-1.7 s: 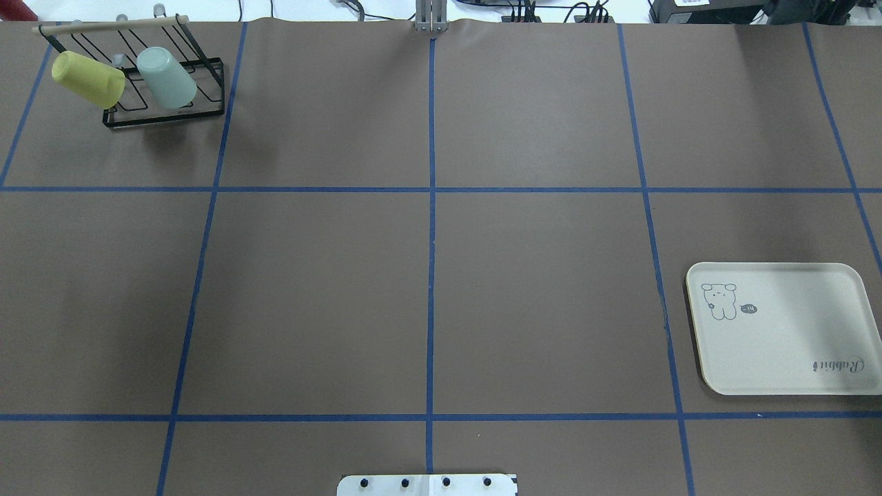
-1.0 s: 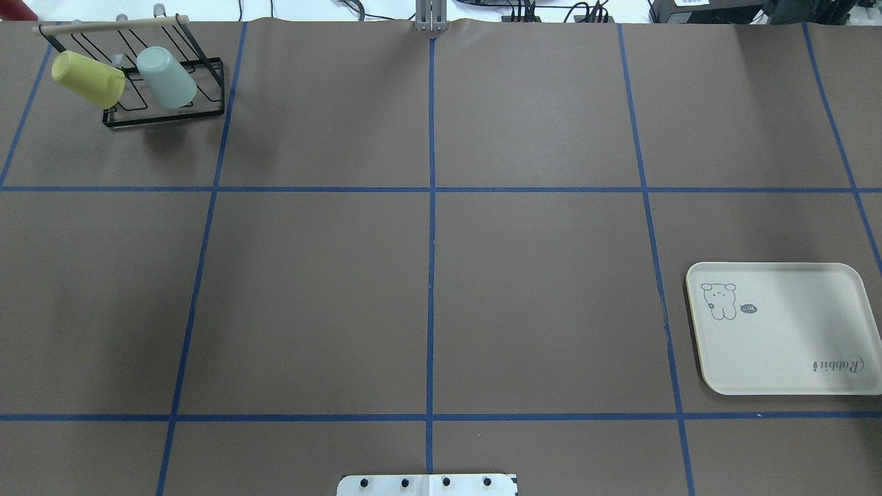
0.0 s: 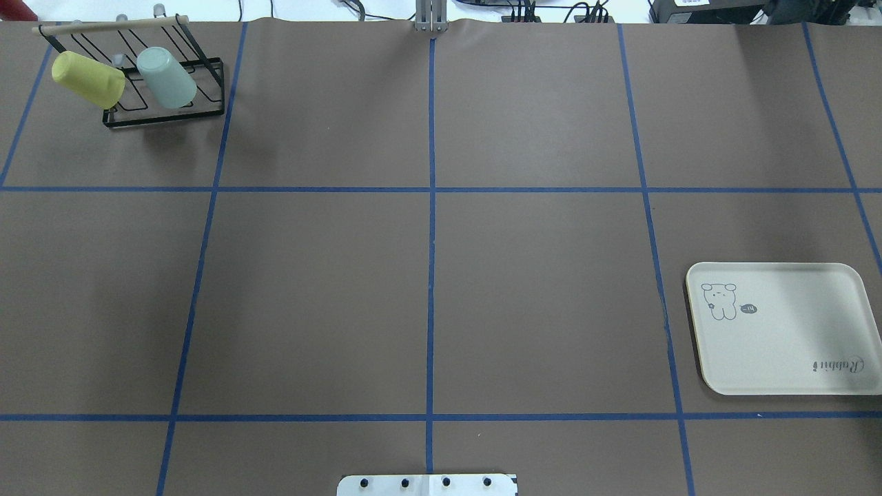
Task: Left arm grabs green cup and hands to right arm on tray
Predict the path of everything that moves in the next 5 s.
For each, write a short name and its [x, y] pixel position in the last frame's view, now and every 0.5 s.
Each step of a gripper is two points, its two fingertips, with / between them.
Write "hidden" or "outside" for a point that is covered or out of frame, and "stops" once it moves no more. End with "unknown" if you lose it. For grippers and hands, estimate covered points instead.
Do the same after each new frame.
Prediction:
pale green cup: [167, 77] [167, 77] [167, 77] [167, 77] [167, 77] [167, 77] [167, 77] [167, 77] [167, 77] [171, 76] [192, 67]
robot's left gripper: outside outside [14, 103]/[71, 101] [94, 88]/[150, 89] [126, 77]/[181, 80] [131, 80]/[183, 85] [135, 77]/[187, 82] [139, 73]/[191, 78] [138, 74]/[189, 79] [140, 71]/[182, 75] [123, 32]/[159, 32]

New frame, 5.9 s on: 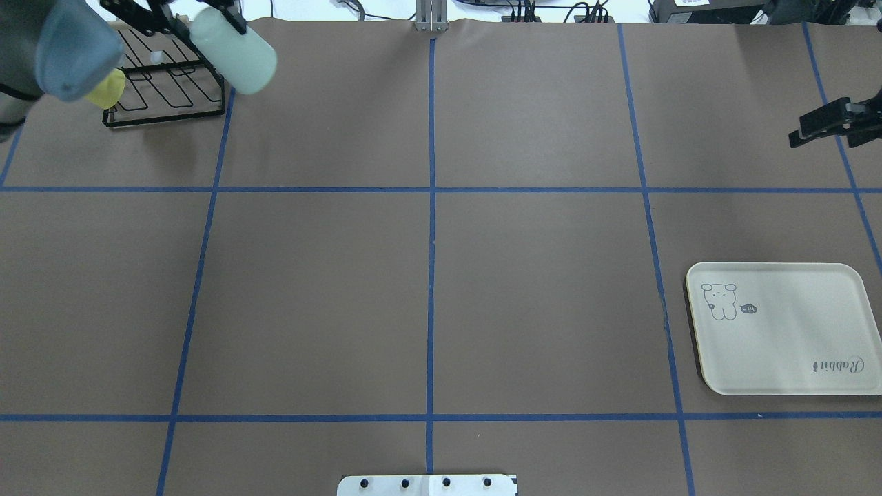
pale green cup: [233, 51] [328, 83] [388, 92] [427, 103] [459, 112] [475, 110] [494, 119] [503, 132] [513, 153] [514, 153] [526, 150]
robot's left gripper: [203, 47]/[243, 31] [317, 99]/[353, 72] [369, 110]/[397, 65] [401, 126]/[421, 66] [433, 141]/[446, 74] [449, 142]/[459, 72] [467, 150]/[476, 80] [478, 168]/[487, 98] [485, 184]/[496, 115] [485, 189]/[496, 115] [450, 184]/[467, 80]
robot's right gripper: [795, 143]/[848, 143] [675, 136]/[717, 157] [597, 144]/[624, 181] [557, 170]/[565, 210] [527, 141]/[525, 196] [520, 137]/[511, 195] [523, 145]/[507, 199] [522, 149]/[506, 193] [516, 154]/[503, 189] [505, 172]/[503, 176] [524, 173]/[523, 176]

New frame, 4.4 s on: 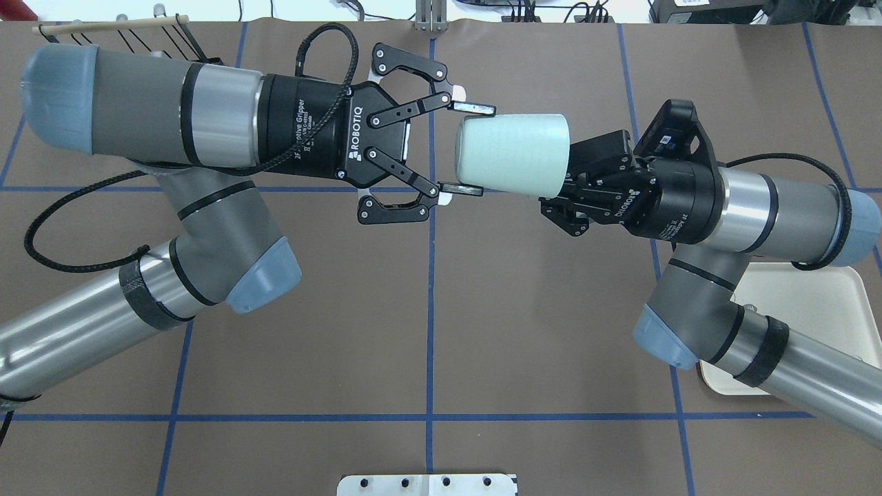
pale green cup: [513, 154] [519, 149] [605, 168] [664, 200] [722, 205] [797, 207] [812, 222] [801, 218] [799, 218] [816, 273] [812, 302]
robot's left gripper: [486, 187]/[497, 116] [463, 191]/[479, 87] [402, 167]/[425, 71] [389, 154]/[413, 59] [317, 124]/[341, 37] [203, 117]/[226, 47] [84, 123]/[103, 66] [4, 128]/[24, 81] outside outside outside
robot's right gripper: [505, 172]/[504, 176] [513, 171]/[512, 174] [599, 184]/[598, 186] [663, 210]/[662, 211] [728, 211]/[728, 213] [806, 215]/[807, 216] [818, 226]/[819, 227] [811, 219]/[813, 220] [813, 219]/[814, 219] [831, 271]/[833, 271] [826, 301]/[829, 301]

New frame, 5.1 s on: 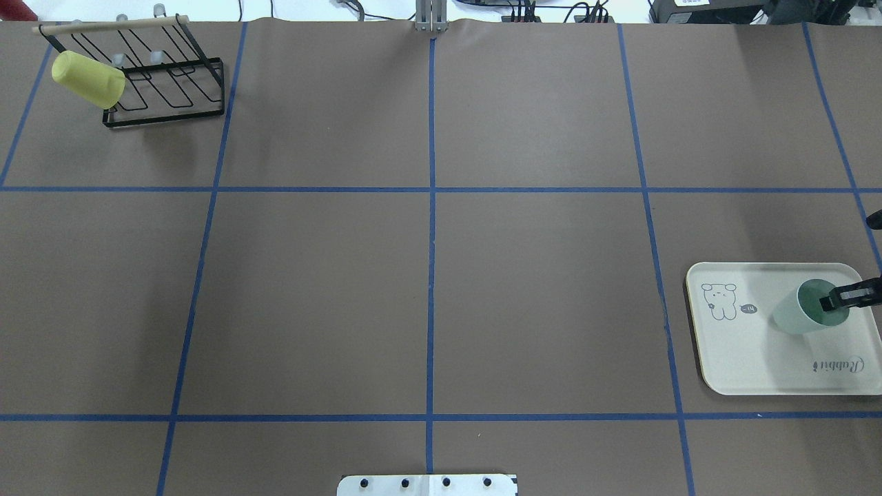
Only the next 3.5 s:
robot's right gripper: [824, 304]/[826, 304] [816, 310]/[826, 308] [822, 288]/[864, 283] [881, 239]/outside outside stops

